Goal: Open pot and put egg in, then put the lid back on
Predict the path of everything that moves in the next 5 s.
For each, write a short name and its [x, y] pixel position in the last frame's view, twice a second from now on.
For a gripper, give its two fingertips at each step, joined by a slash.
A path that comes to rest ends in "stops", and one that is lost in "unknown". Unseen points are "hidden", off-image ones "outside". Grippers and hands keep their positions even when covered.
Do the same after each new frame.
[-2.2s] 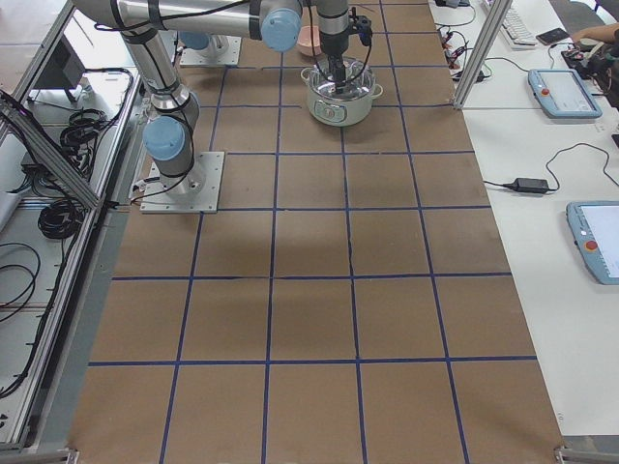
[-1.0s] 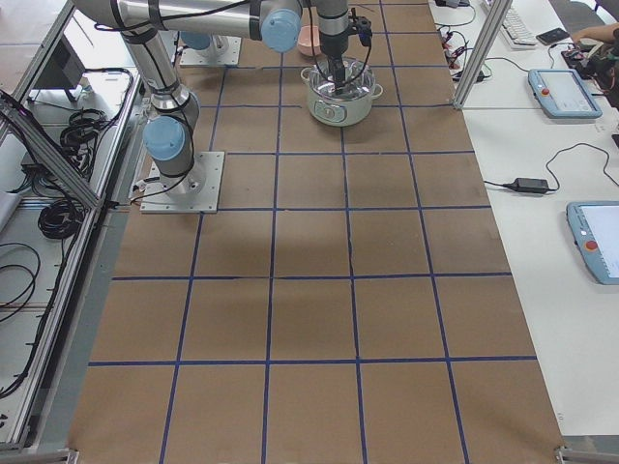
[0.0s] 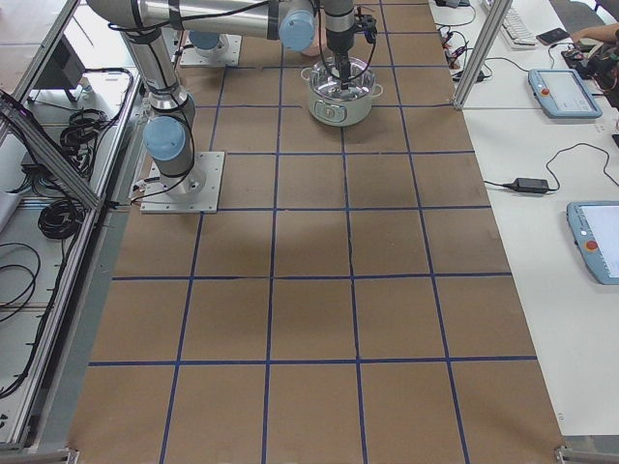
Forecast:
robot's left gripper: [313, 13]/[309, 24] [311, 23]/[306, 34] [311, 31]/[305, 42] [310, 33]/[305, 44] [310, 32]/[304, 44] [310, 33]/[303, 44] [310, 33]/[304, 44] [313, 34]/[306, 44] [312, 36]/[306, 47] [315, 36]/[309, 47] [317, 37]/[311, 47]
robot's right gripper: [340, 69]/[345, 88] [345, 67]/[349, 86] [351, 56]/[354, 75] [356, 48]/[358, 66] [350, 52]/[351, 69] [345, 57]/[346, 73] [344, 61]/[344, 75] [345, 63]/[345, 73] [347, 60]/[348, 69] [348, 64]/[349, 73] [346, 77]/[347, 87]

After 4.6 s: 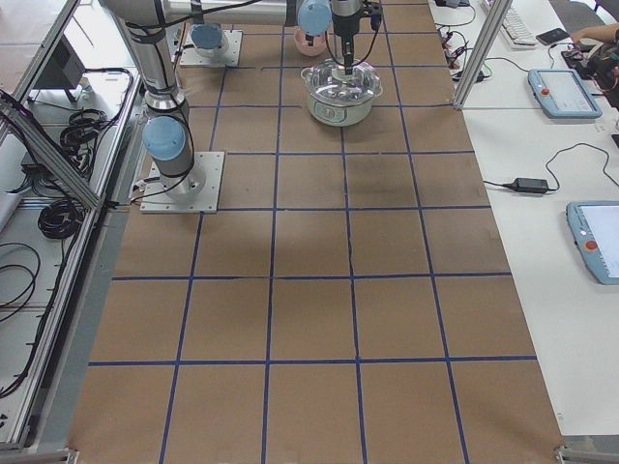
glass pot lid: [342, 83] [339, 91] [336, 98] [335, 102] [334, 102] stops
robot's left gripper: [315, 36]/[309, 47] [318, 37]/[311, 47] [318, 38]/[312, 49] [318, 41]/[312, 51] [318, 42]/[312, 52] [318, 43]/[312, 53] [316, 46]/[313, 51] [316, 46]/[313, 51] [316, 45]/[313, 51] [316, 38]/[313, 43] [321, 25]/[319, 30]
robot's right gripper: [348, 65]/[349, 74] [345, 79]/[347, 89] [342, 85]/[344, 95] [341, 84]/[343, 94] [341, 84]/[343, 94] [338, 85]/[341, 95] stops

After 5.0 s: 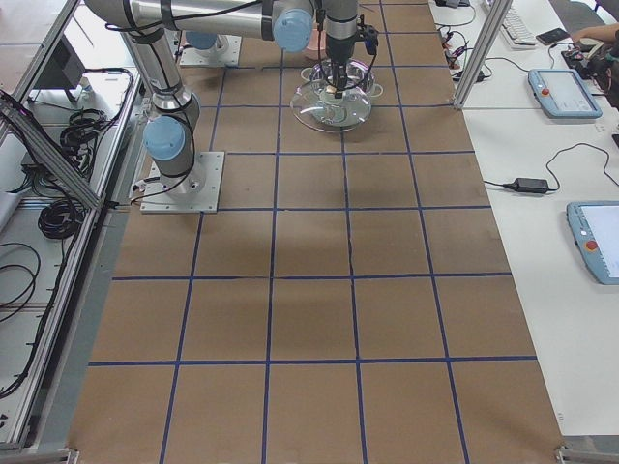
glass pot lid: [331, 105] [331, 105] [331, 106] [331, 106] [331, 107] [332, 105] [335, 98] [339, 89] [339, 80] stops
robot's left gripper: [320, 25]/[318, 31] [340, 28]/[339, 34] [348, 65]/[348, 72] [343, 85]/[343, 92] [340, 87]/[340, 95] [340, 77]/[339, 88] [322, 37]/[320, 49] outside/[316, 5] outside stops
robot's right gripper: [337, 87]/[339, 97] [336, 88]/[338, 98] [336, 88]/[338, 98] [335, 89]/[338, 99] [335, 89]/[338, 99] [335, 89]/[338, 99] [337, 83]/[338, 94] [344, 70]/[345, 80] [345, 63]/[344, 72] stops

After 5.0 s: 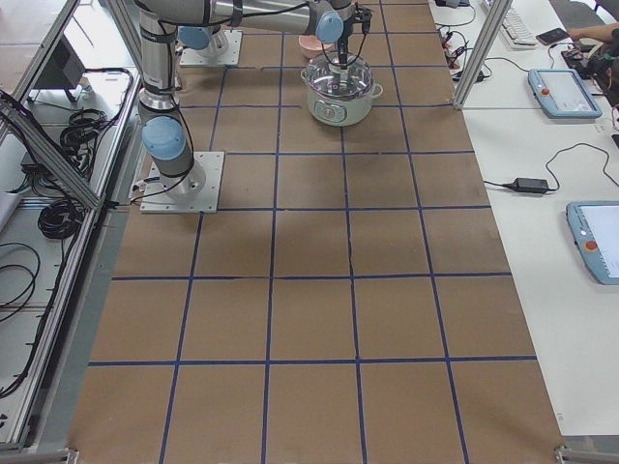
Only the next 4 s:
robot's right gripper: [344, 60]/[344, 69] [346, 61]/[347, 69] [346, 62]/[347, 71] [348, 63]/[349, 71] [349, 62]/[350, 73] [353, 54]/[354, 72] [364, 58]/[365, 78] [351, 68]/[352, 89] [343, 69]/[345, 90]

